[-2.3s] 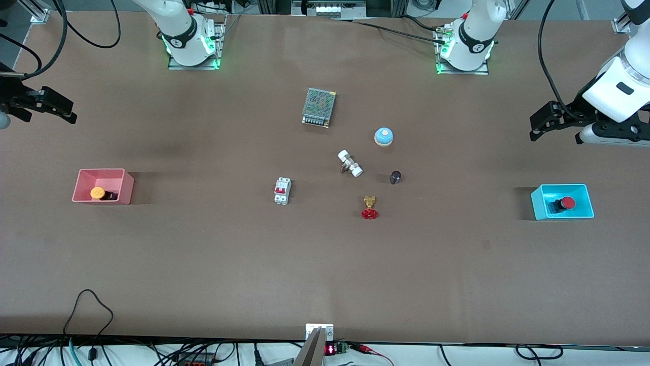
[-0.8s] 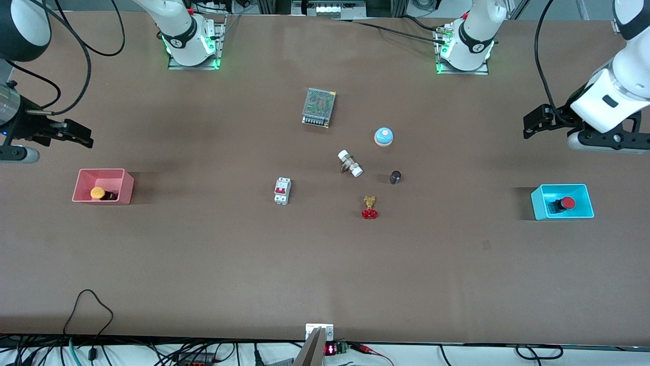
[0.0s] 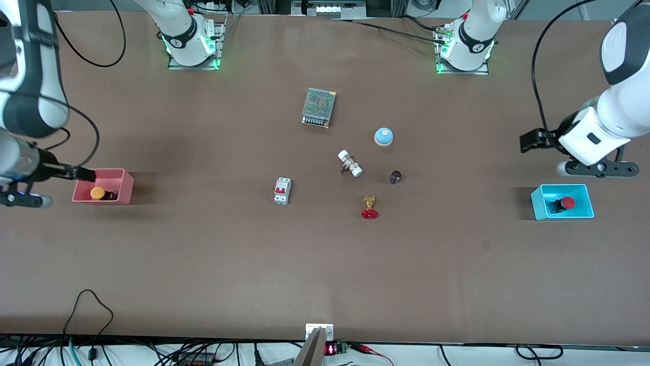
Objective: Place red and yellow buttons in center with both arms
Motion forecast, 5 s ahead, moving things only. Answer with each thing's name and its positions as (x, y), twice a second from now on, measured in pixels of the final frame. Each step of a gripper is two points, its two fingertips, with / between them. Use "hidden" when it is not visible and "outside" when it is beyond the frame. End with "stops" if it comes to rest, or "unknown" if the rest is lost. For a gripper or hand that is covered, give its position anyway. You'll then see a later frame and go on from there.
yellow push button: (103, 194) (103, 194) (103, 194) (103, 194) (103, 194) (103, 194) (103, 194) (103, 194) (103, 194) (113, 194) (145, 193)
red push button: (564, 204) (564, 204) (564, 204) (564, 204) (564, 204) (564, 204) (564, 204) (565, 204) (572, 201) (580, 196) hidden
robot's left gripper: (522, 149)/(561, 150) (561, 178)/(600, 180) (567, 201)/(601, 204) (561, 204)/(589, 207) (551, 206)/(577, 208) (550, 205)/(570, 207) (554, 208)/(568, 209) (555, 208)/(566, 209) (569, 207)/(580, 208) (561, 201)/(574, 203) (496, 203)/(508, 205)
robot's right gripper: (57, 173)/(91, 178) (73, 188)/(103, 192) (79, 190)/(108, 193) (81, 190)/(111, 192) (87, 190)/(112, 192) (86, 190)/(109, 191) (88, 192)/(109, 192) (91, 192)/(108, 193) (94, 192)/(106, 192) (93, 193)/(105, 192) (79, 183)/(91, 182)

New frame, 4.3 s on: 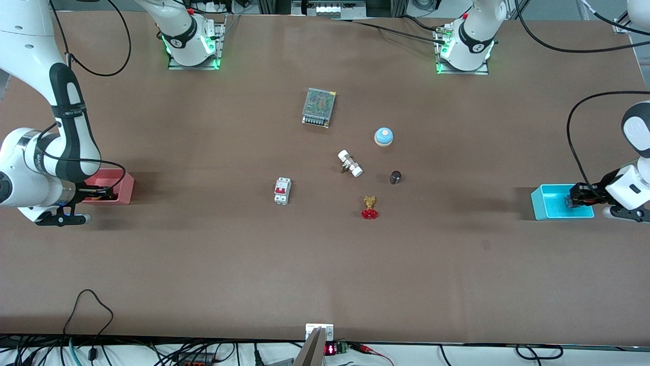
yellow push button: (103, 194) (134, 193) (166, 193) (197, 193) (220, 200) (230, 201) stops
red push button: (580, 196) hidden hidden hidden hidden hidden hidden hidden hidden (419, 163) (419, 163)
robot's left gripper: (572, 202)/(584, 203) (519, 204)/(531, 206) (464, 196)/(476, 198) (435, 180)/(446, 181) (426, 177)/(436, 178) (411, 169)/(422, 169) (412, 166)/(422, 167) (411, 165)/(425, 165) (406, 166)/(432, 168) (445, 188)/(475, 194) (484, 181)/(519, 194)
robot's right gripper: (95, 192)/(106, 192) (79, 184)/(91, 184) (122, 188)/(134, 187) (187, 193)/(199, 194) (211, 198)/(222, 200) (222, 197)/(233, 200) (211, 200)/(231, 206) (169, 192)/(198, 202) (111, 157)/(147, 163) (34, 151)/(69, 159) (22, 146)/(61, 149)

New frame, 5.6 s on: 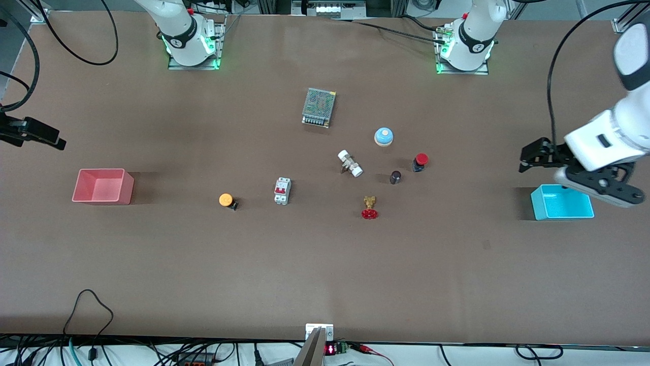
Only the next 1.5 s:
robot's left gripper: (522, 169)/(561, 184) (531, 159)/(572, 171) (525, 135)/(565, 144) (526, 131)/(567, 138)
robot's right gripper: (23, 143)/(62, 146) (32, 133)/(69, 136) (28, 113)/(67, 115) (29, 108)/(68, 111)

